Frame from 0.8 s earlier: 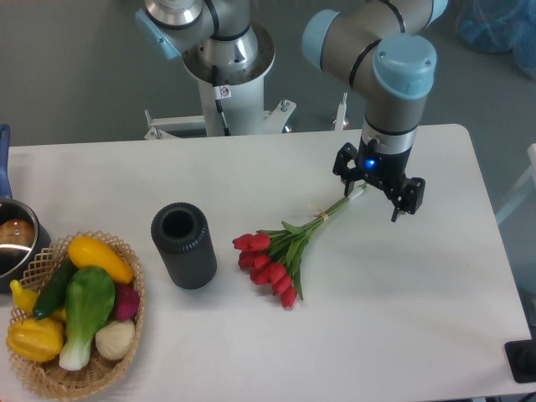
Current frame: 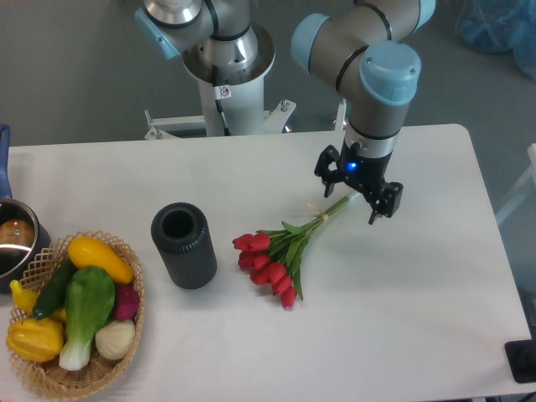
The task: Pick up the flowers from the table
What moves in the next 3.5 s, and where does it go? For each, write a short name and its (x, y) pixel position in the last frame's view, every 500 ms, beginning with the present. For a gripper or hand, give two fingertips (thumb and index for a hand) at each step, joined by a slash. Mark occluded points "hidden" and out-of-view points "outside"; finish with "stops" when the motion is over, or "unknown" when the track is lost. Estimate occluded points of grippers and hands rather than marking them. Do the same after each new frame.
bouquet of red tulips: (291, 243) (291, 243) (291, 243) (291, 243) (291, 243) (294, 242) (306, 241) (325, 240)
dark ribbed cylindrical vase: (184, 245) (184, 245) (184, 245) (184, 245) (184, 245) (181, 261) (174, 293) (170, 322)
human hand: outside outside outside outside (203, 313)/(157, 286) (207, 296)/(156, 273) (196, 337)/(151, 315) (180, 400)/(144, 368)
gripper: (369, 221)/(328, 196) (340, 224)/(303, 198) (310, 237)/(276, 209) (303, 250)/(271, 222) (302, 252)/(271, 225) (286, 240)/(286, 240) (303, 241)/(303, 241) (321, 239)/(321, 239)

